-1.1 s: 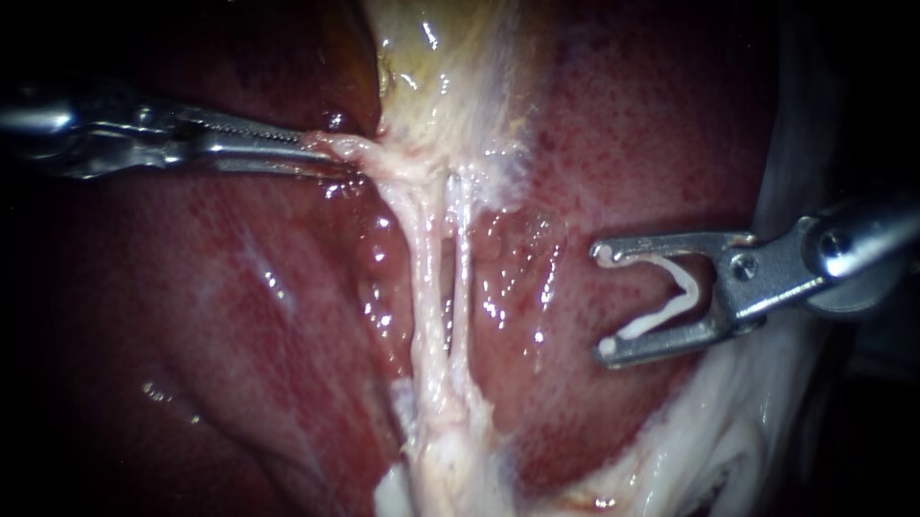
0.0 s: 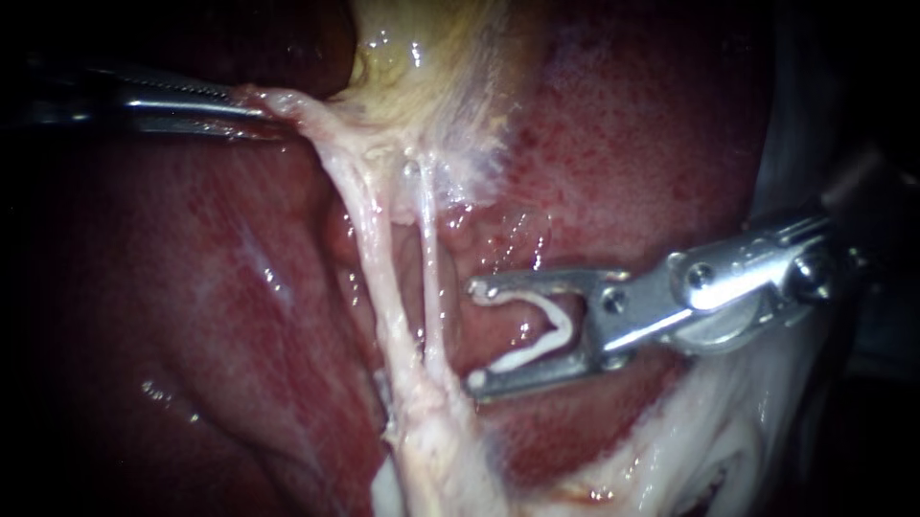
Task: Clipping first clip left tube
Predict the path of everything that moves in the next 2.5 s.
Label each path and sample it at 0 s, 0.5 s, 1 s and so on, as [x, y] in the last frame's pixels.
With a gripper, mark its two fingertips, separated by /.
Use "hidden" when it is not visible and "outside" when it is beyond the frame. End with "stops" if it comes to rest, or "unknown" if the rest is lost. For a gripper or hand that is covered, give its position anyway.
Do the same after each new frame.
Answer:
white surgical clip: [523, 332] [477, 339] [451, 359] [417, 378] [399, 388] [385, 395]
right gripper: [471, 289]/[471, 386] [431, 298]/[424, 390] [413, 320]/[401, 408] [383, 345]/[369, 423] [358, 366]/[348, 421] [338, 383]/[332, 419]

